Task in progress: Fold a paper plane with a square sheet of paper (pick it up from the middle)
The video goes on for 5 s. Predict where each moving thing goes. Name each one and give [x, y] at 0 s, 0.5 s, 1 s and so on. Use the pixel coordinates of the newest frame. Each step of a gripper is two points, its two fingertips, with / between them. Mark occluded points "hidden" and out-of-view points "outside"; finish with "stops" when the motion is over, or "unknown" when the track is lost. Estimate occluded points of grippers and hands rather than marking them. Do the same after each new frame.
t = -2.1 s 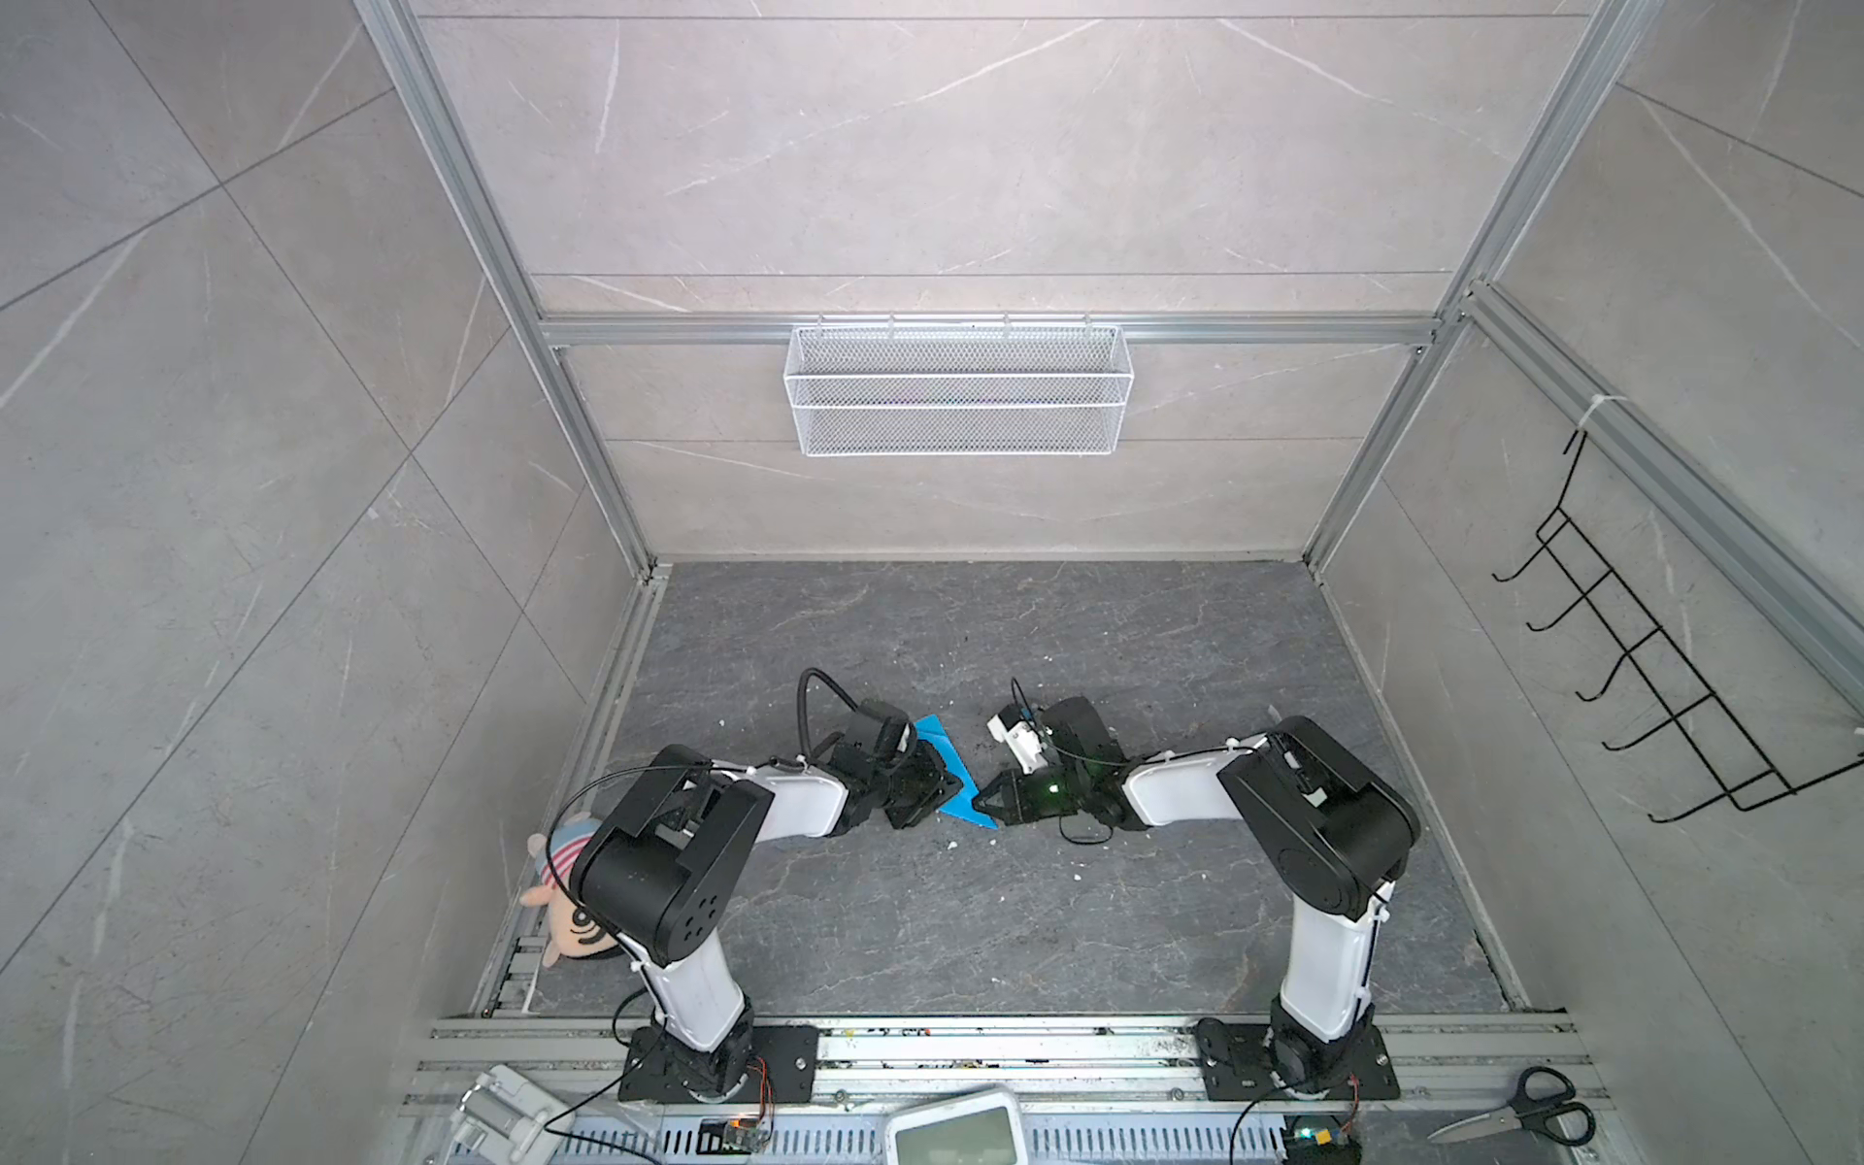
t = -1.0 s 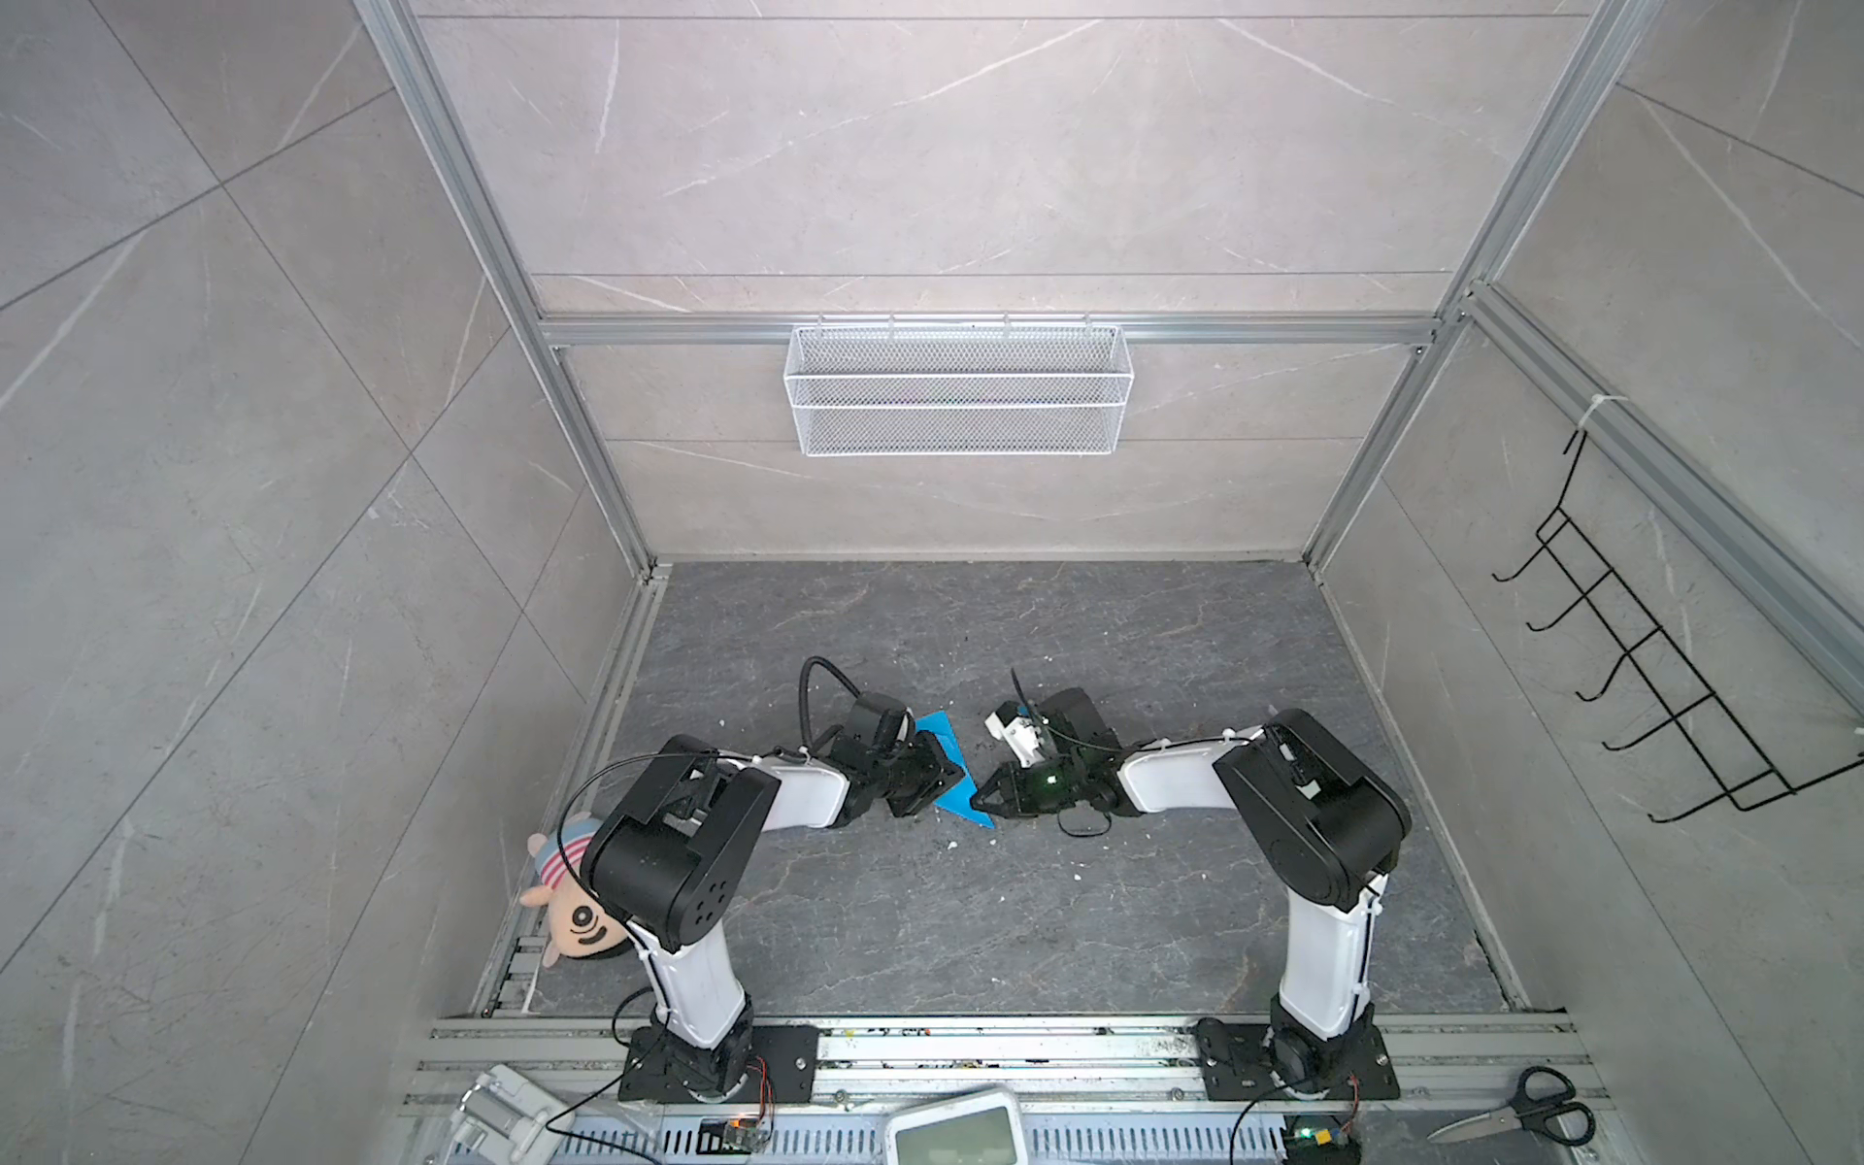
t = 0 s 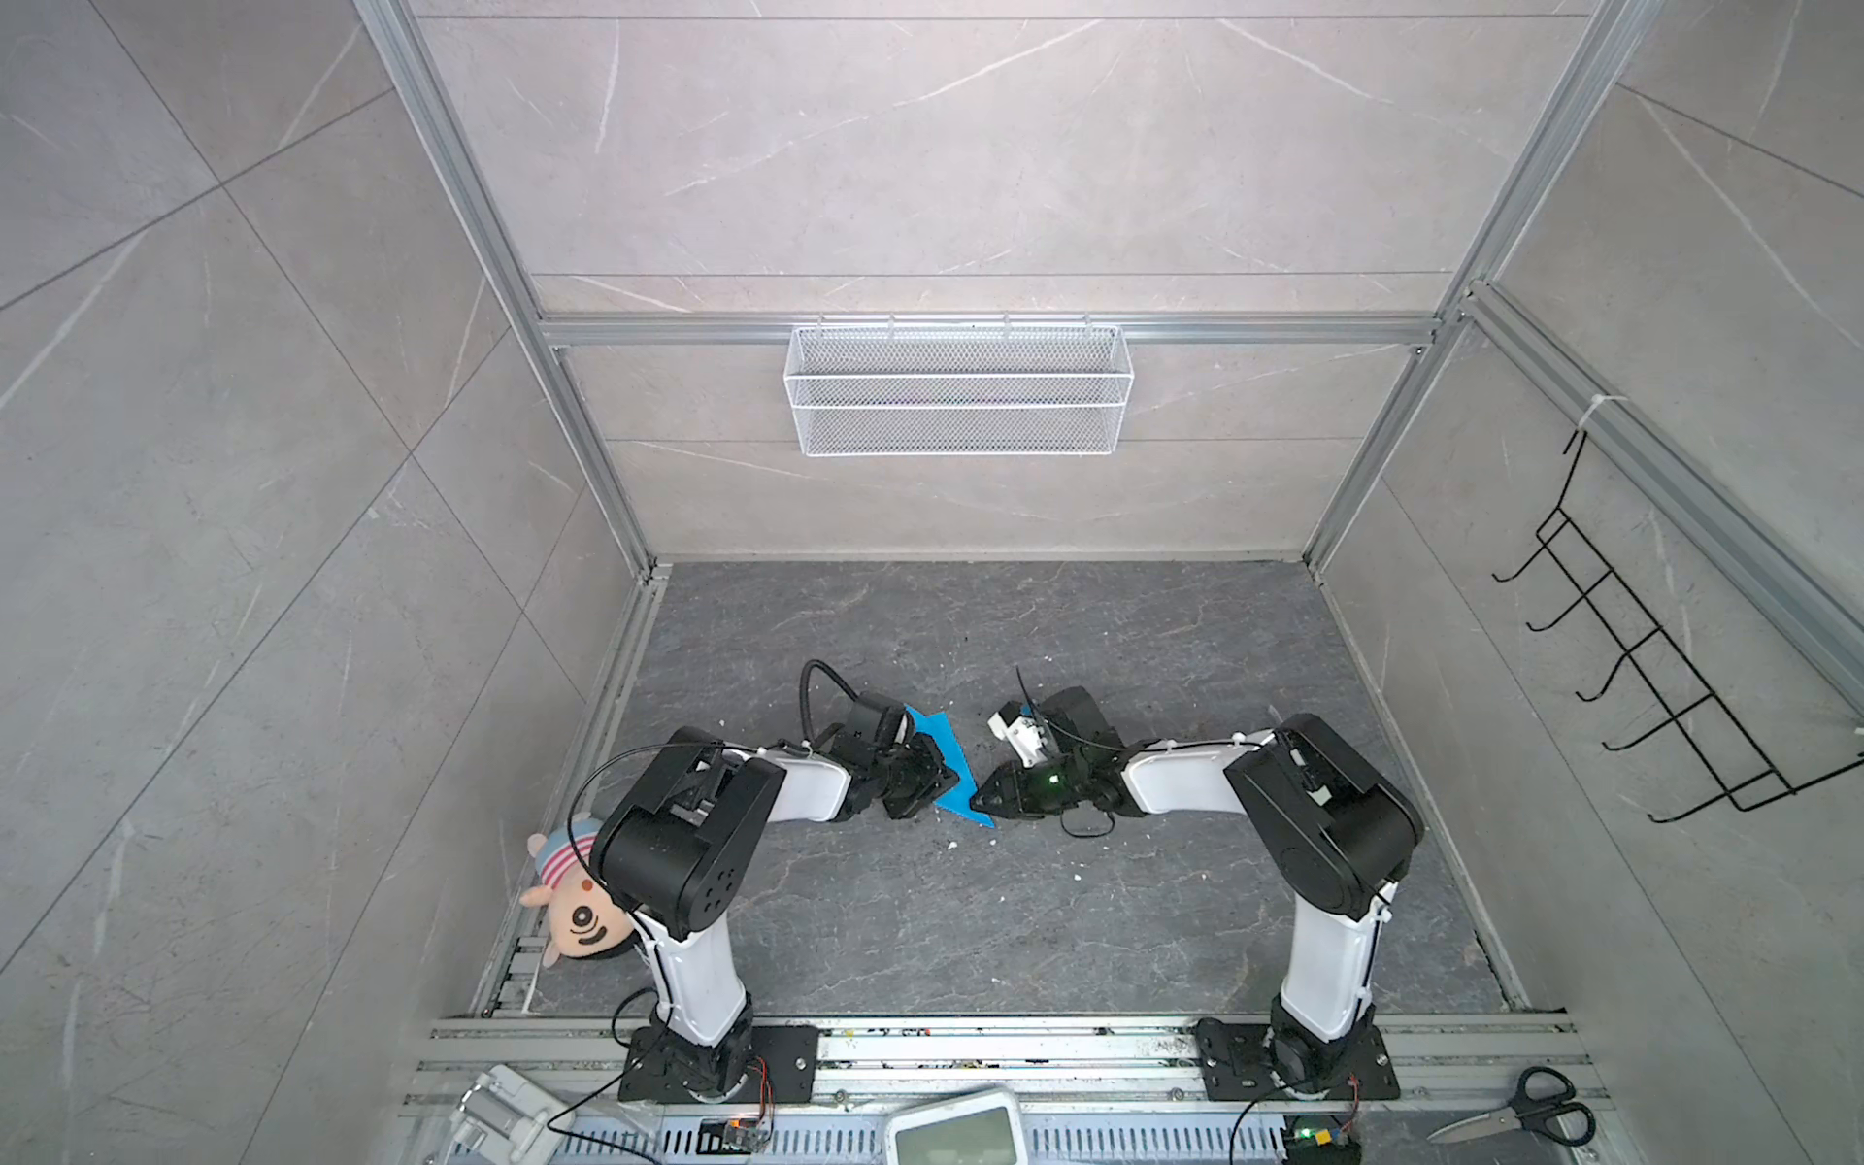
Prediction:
left gripper: [955, 783]/[955, 775] [955, 783]/[955, 775] [955, 783]/[955, 775] [955, 783]/[955, 775] [955, 783]/[955, 775] [952, 781]/[952, 772] [920, 754]/[920, 746] [897, 731]/[897, 722] [906, 732]/[906, 723] [936, 743]/[936, 734] [933, 757]/[933, 749]

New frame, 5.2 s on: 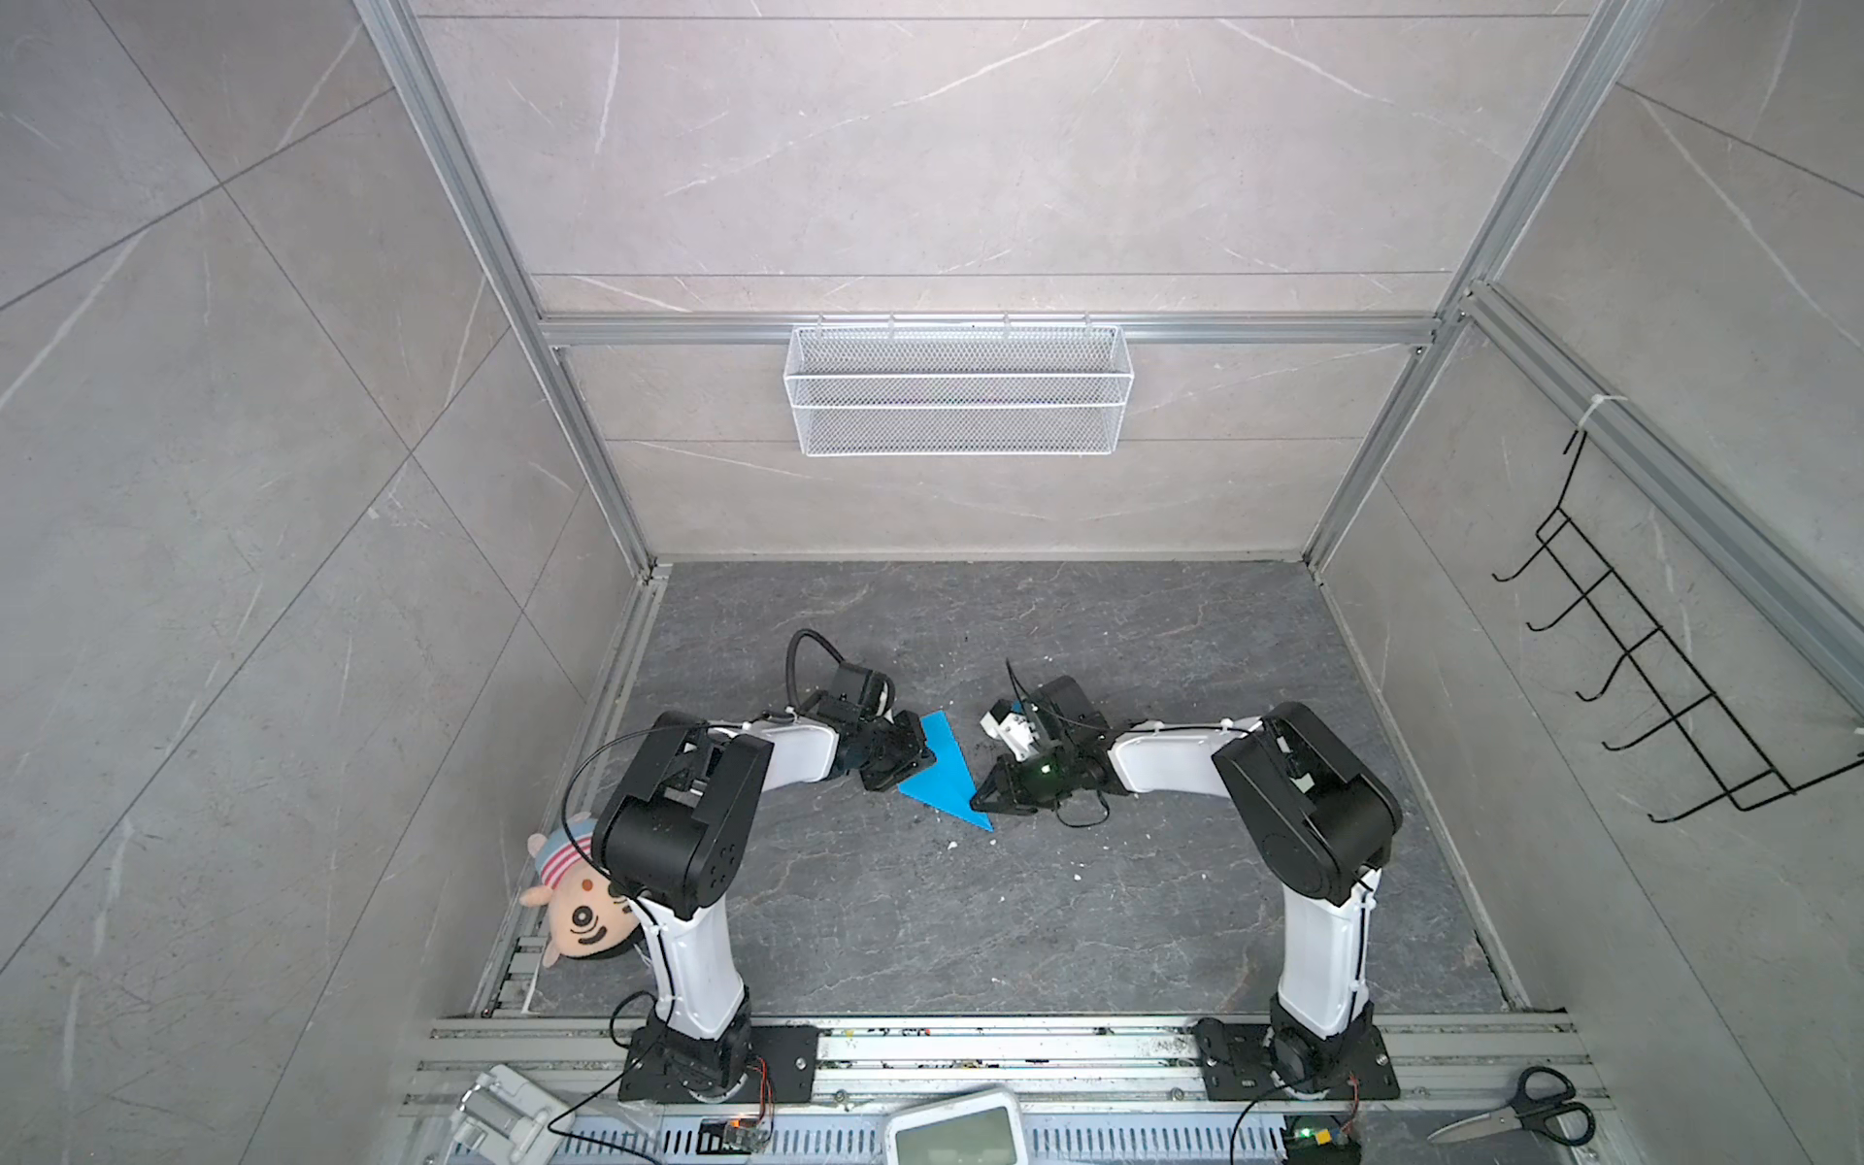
blue folded paper: [938, 766] [939, 766] [940, 765] [939, 761] [910, 749] [857, 729] [860, 727] [900, 754] [909, 775] [912, 760] [909, 757]
left gripper: [932, 763]/[932, 754] [934, 750]/[934, 742] [935, 735]/[935, 725] [934, 736]/[934, 726] [917, 718]/[923, 711] [899, 714]/[914, 708] [931, 742]/[947, 736] [958, 754]/[976, 749] [970, 746]/[976, 731] [903, 789]/[909, 781] [894, 781]/[900, 772]
right gripper: [970, 801]/[973, 810] [991, 813]/[994, 822] [982, 782]/[985, 791] [969, 749]/[972, 757] [1008, 721]/[1014, 737] [1054, 702]/[1063, 728] [1066, 719]/[1073, 741] [1072, 725]/[1078, 743] [1060, 734]/[1066, 749] [1002, 737]/[1008, 749] [941, 760]/[944, 769]

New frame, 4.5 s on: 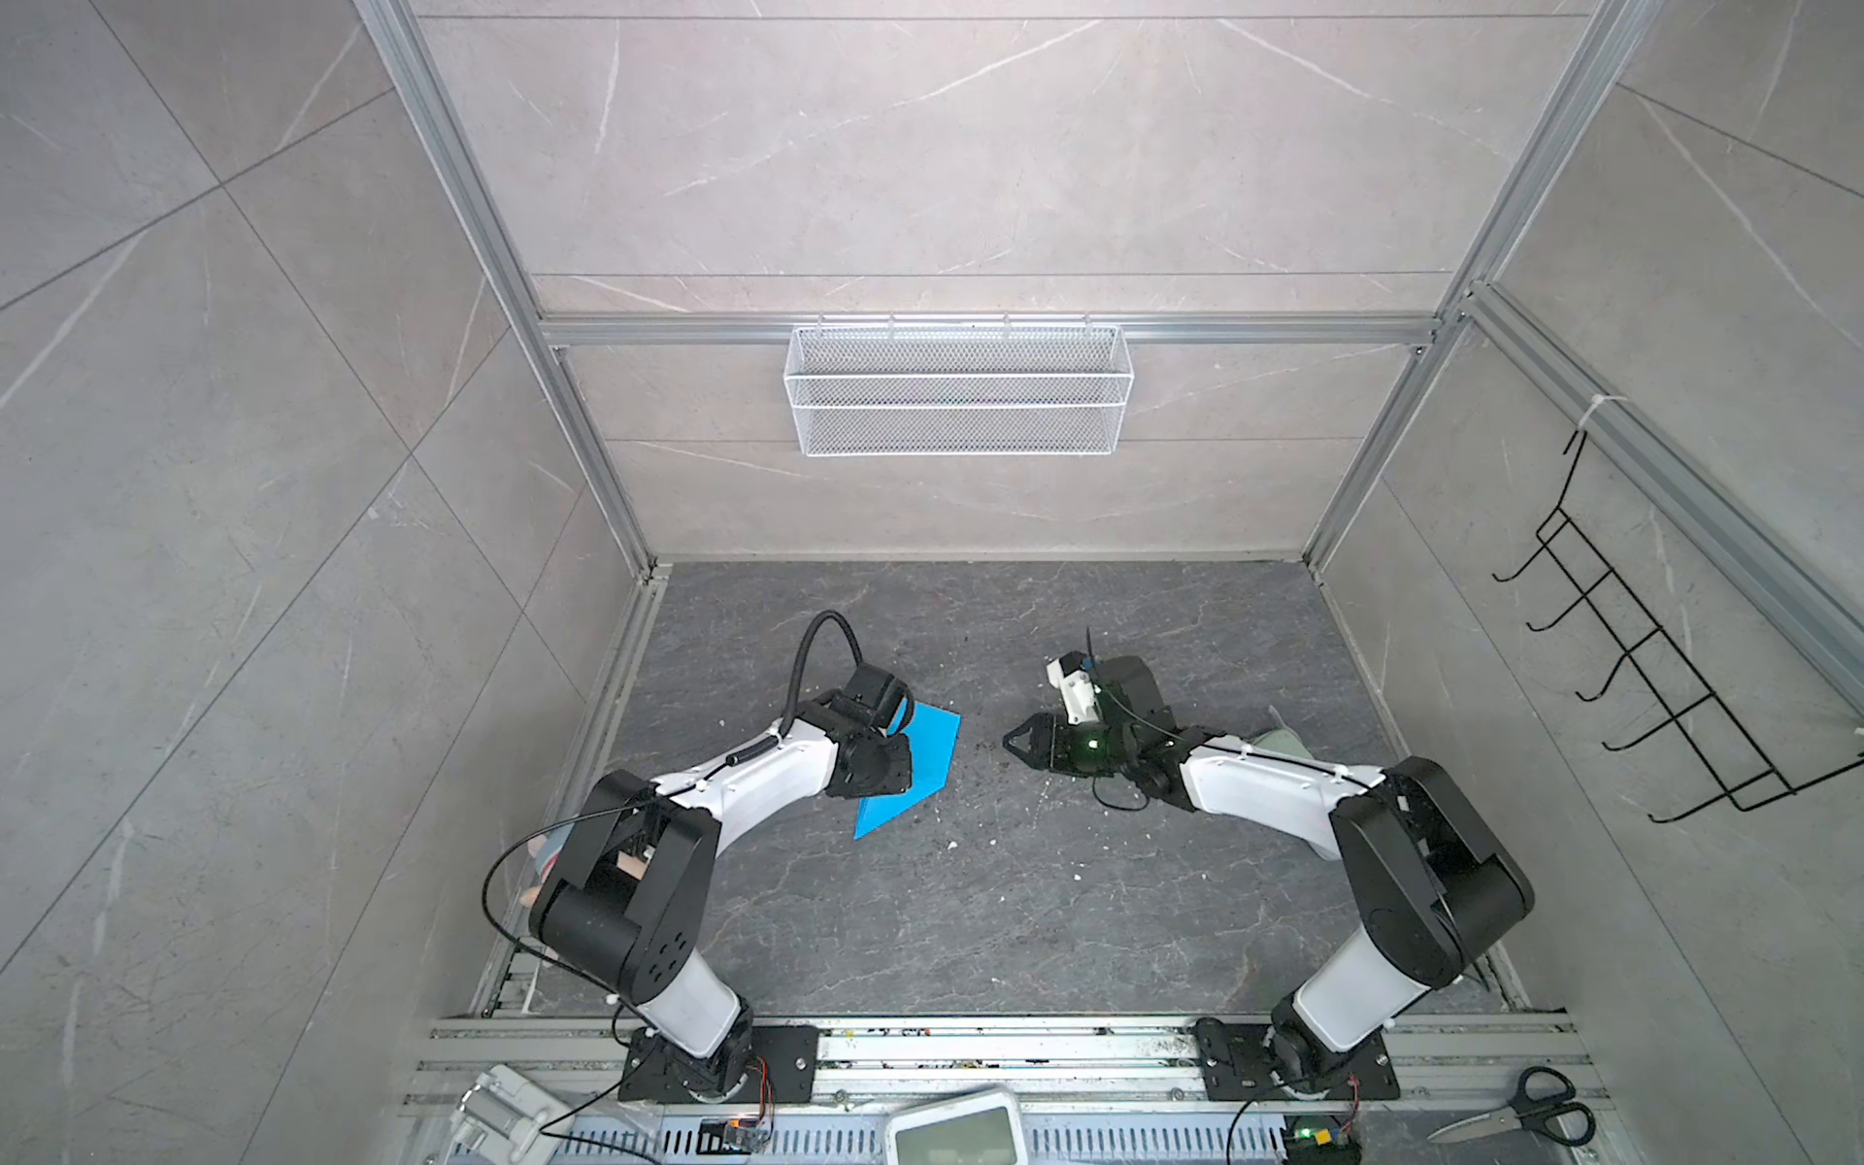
blue folded paper: [912, 760] [909, 757] [909, 754] [912, 751] [967, 731] [994, 733] stops
left gripper: [903, 789]/[909, 781] [894, 781]/[900, 772] [894, 778]/[900, 769] [894, 775]/[900, 766] [920, 760]/[920, 734] [957, 809]/[962, 785] [976, 834]/[988, 806] [972, 826]/[988, 793] [969, 825]/[984, 795] [967, 821]/[984, 788] [972, 809]/[984, 778]
right gripper: [1002, 737]/[1008, 749] [941, 760]/[944, 769] [929, 760]/[932, 769] [914, 757]/[920, 766] [973, 749]/[979, 760] [1009, 741]/[1008, 758] [1031, 736]/[1024, 757] [1031, 734]/[1021, 757] [1027, 729]/[1025, 757] [1027, 721]/[1036, 746] [1025, 729]/[1029, 737]

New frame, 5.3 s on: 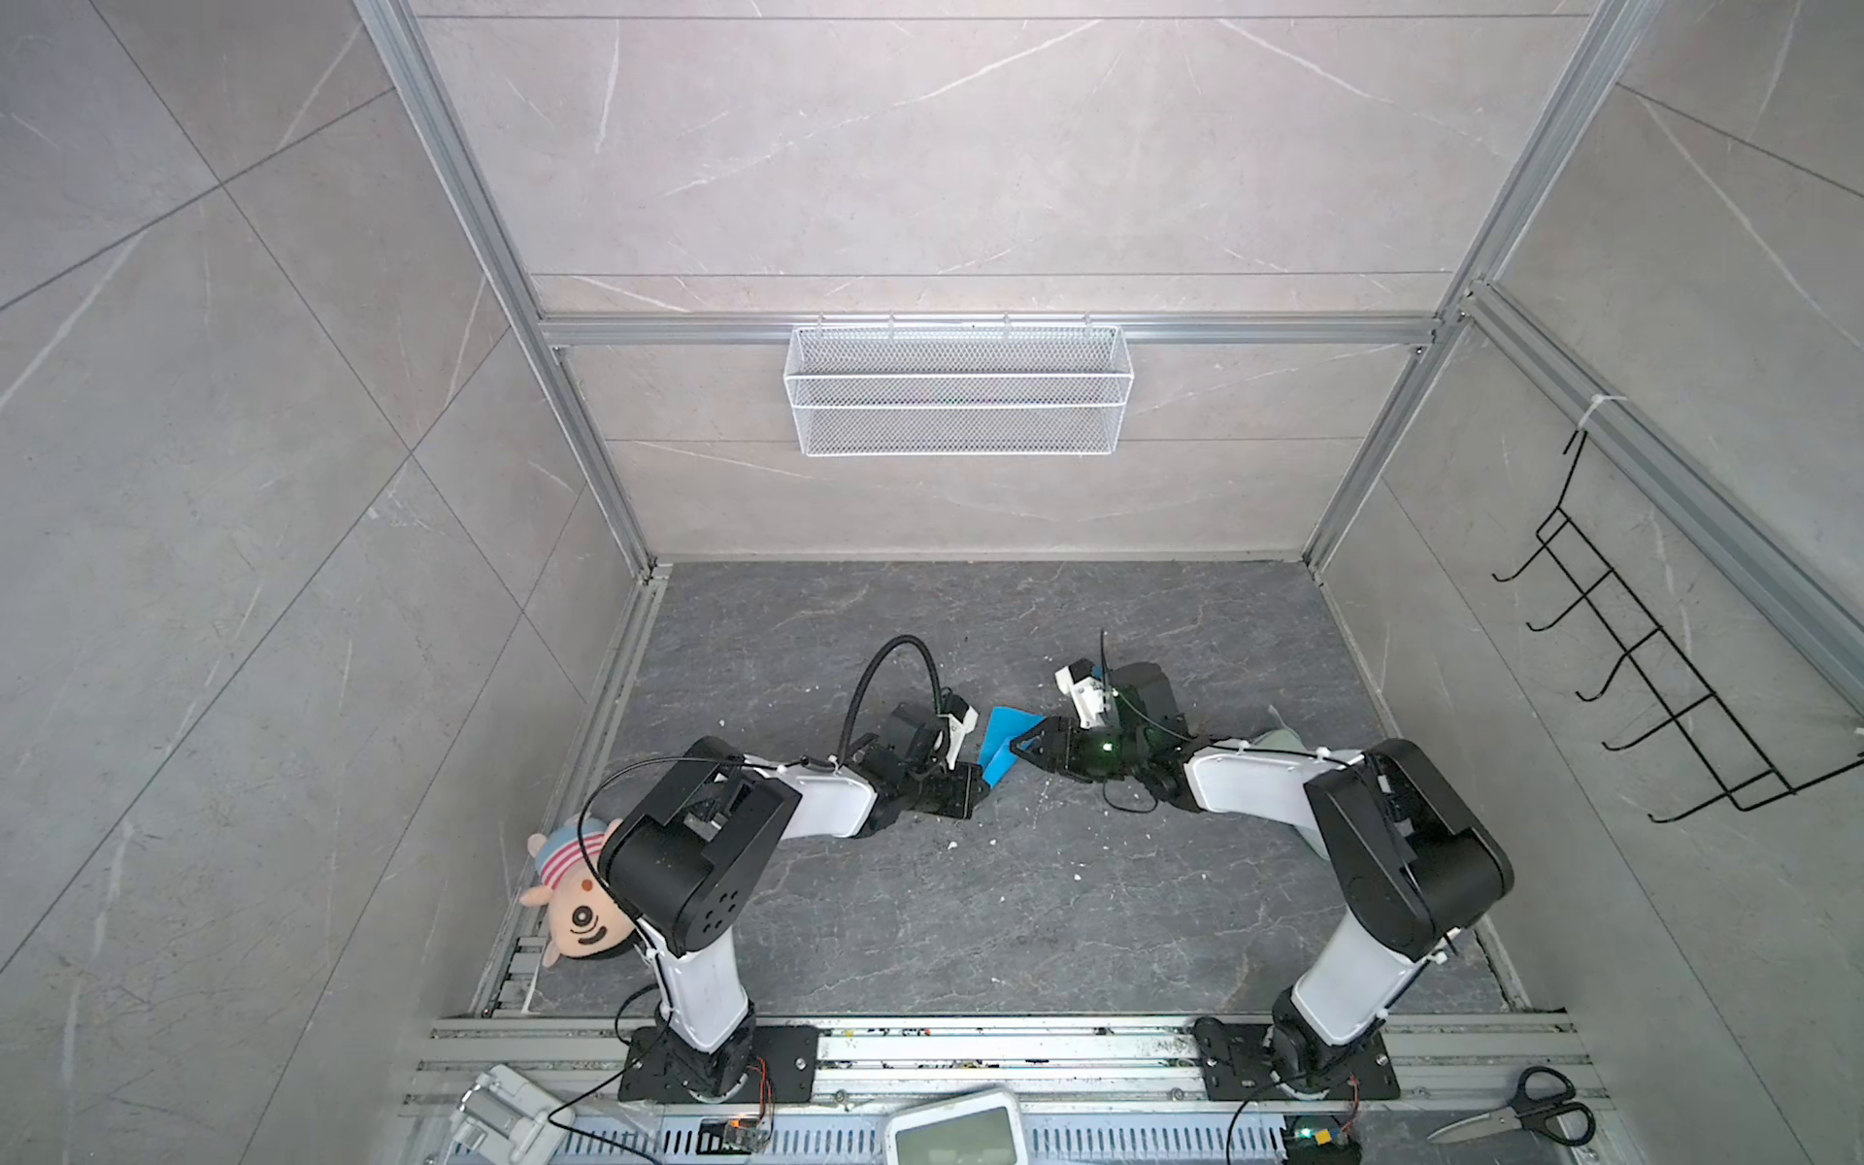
right gripper: [1011, 743]/[1013, 751] [992, 743]/[995, 751] [973, 743]/[976, 751] [958, 743]/[961, 751] stops

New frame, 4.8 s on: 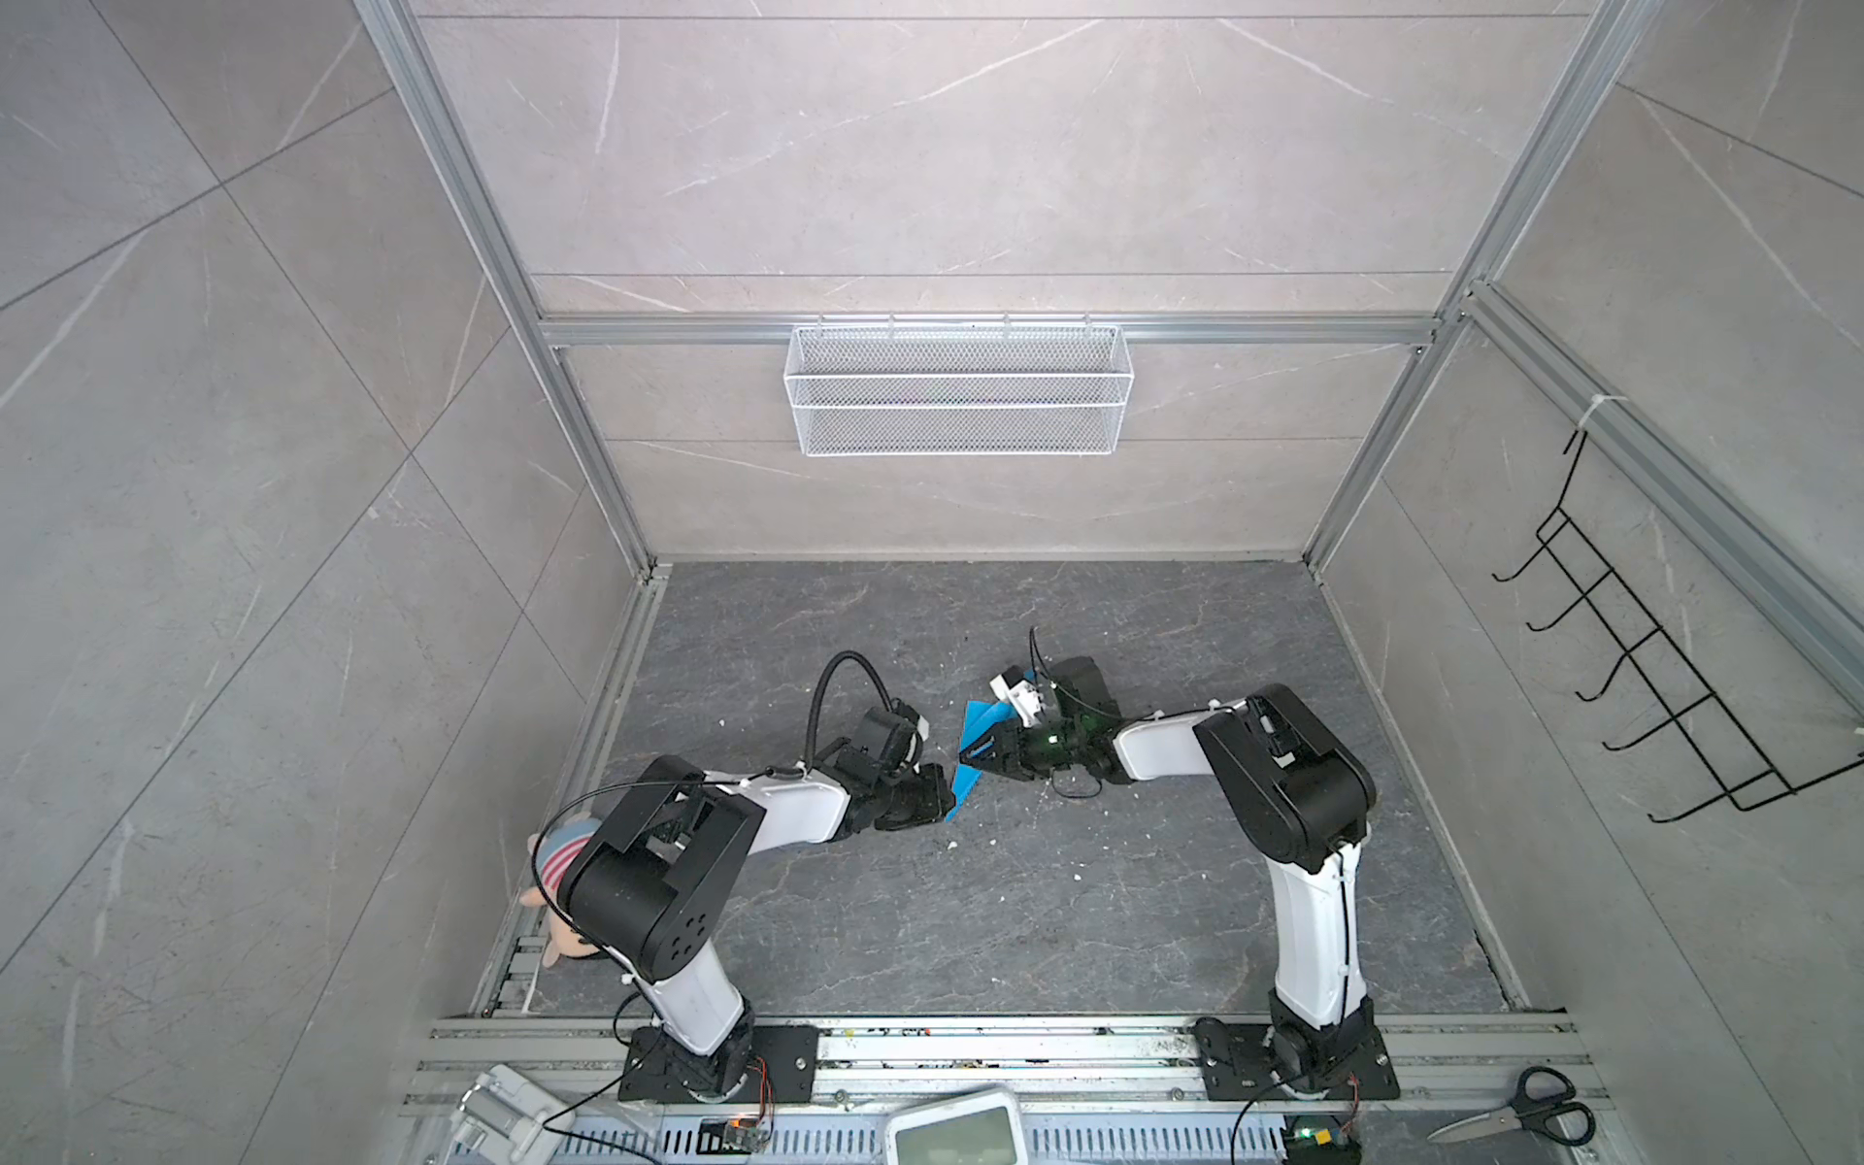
left gripper: [952, 807]/[952, 795] [963, 788]/[963, 778] [960, 794]/[960, 785] [956, 798]/[958, 789] [958, 796]/[958, 787] [959, 794]/[959, 785] [966, 783]/[966, 774] [975, 758]/[976, 747] [974, 764]/[976, 751] [974, 770]/[976, 756] [973, 783]/[976, 769]
right gripper: [958, 751]/[961, 763] [958, 751]/[961, 763] [958, 751]/[961, 763] [963, 747]/[966, 758] [985, 713]/[990, 722] [1002, 701]/[1005, 710] [990, 724]/[993, 733] [988, 730]/[990, 739] [988, 726]/[991, 735] stops

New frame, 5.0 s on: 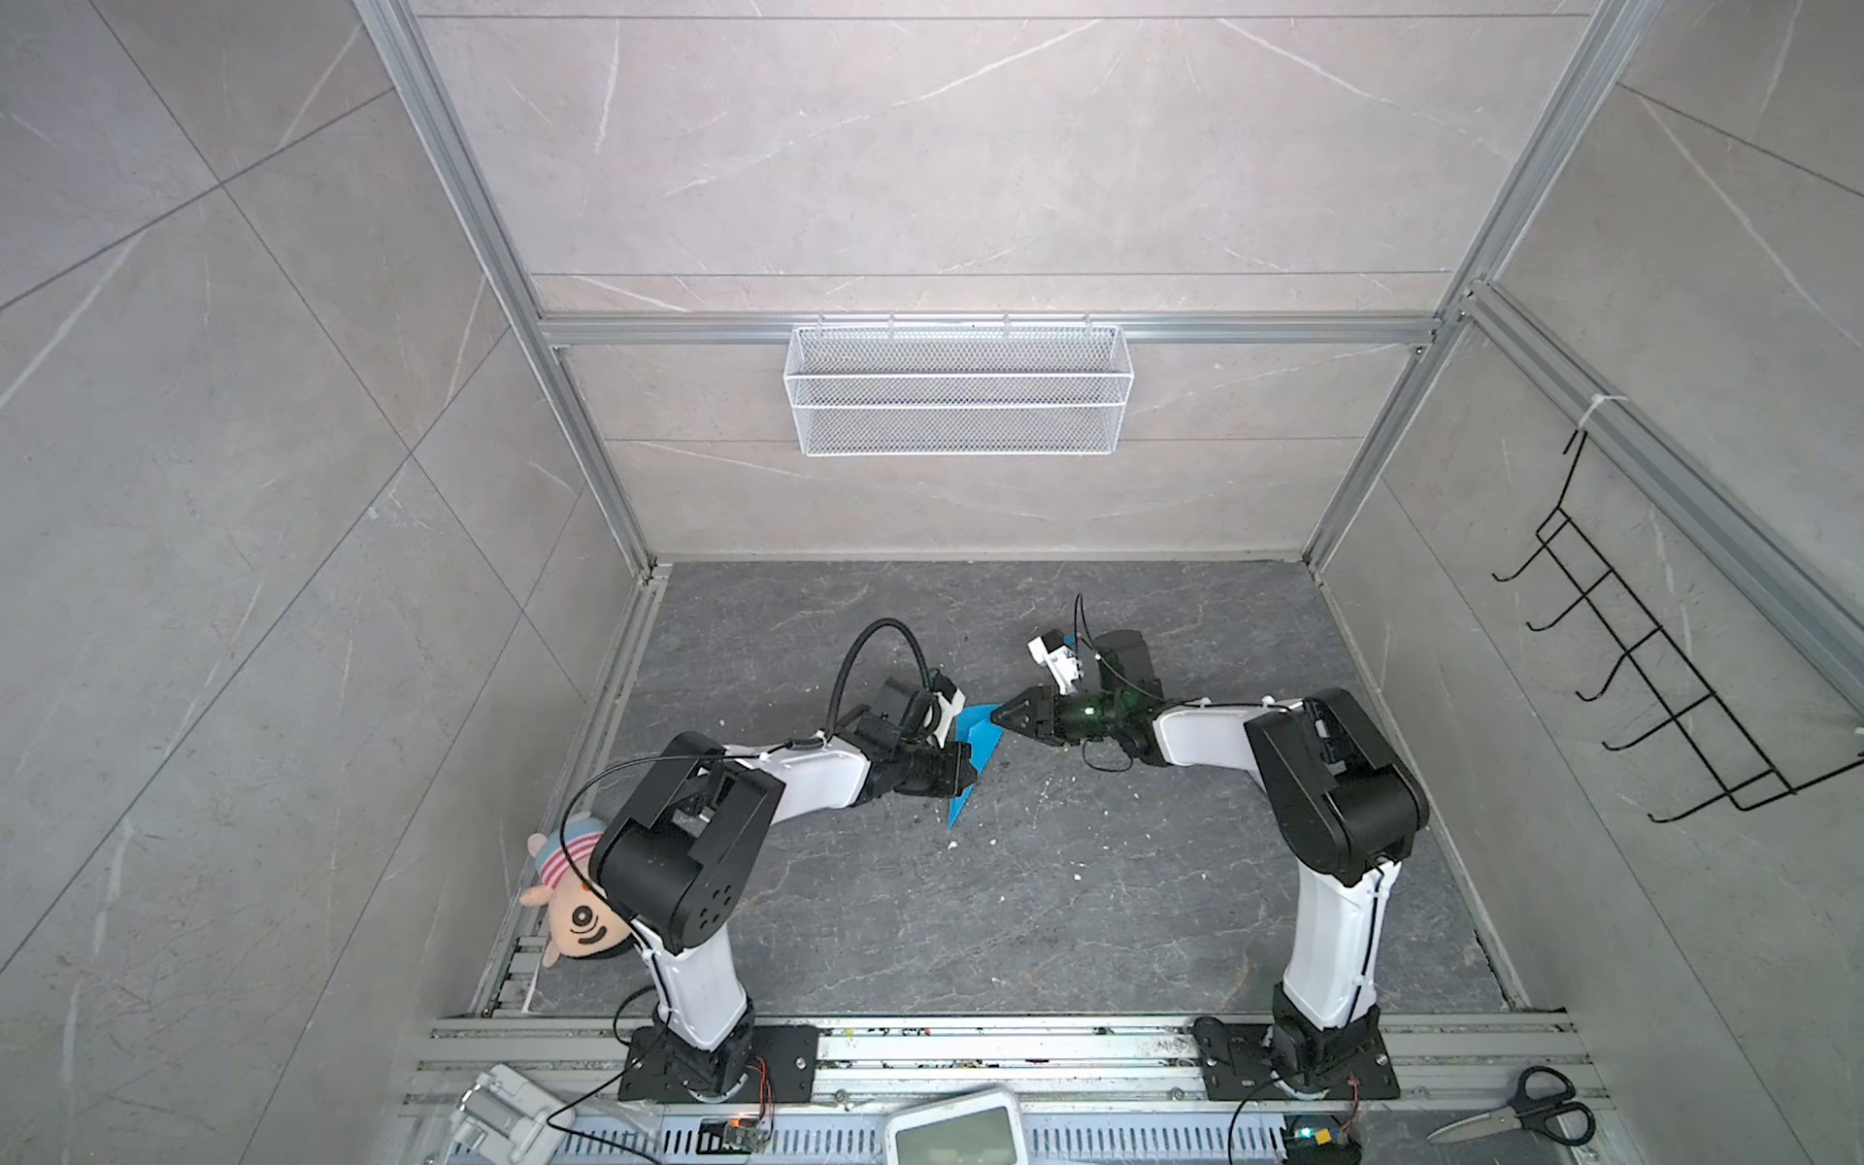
left gripper: [973, 783]/[976, 769] [969, 796]/[969, 781] [967, 797]/[967, 785] [967, 793]/[967, 782] [964, 795]/[964, 783] [958, 810]/[958, 801] [958, 815]/[958, 807] [956, 818]/[956, 810] [954, 821]/[954, 813] stops
right gripper: [990, 714]/[993, 722] [978, 728]/[981, 737] [962, 739]/[965, 748] stops

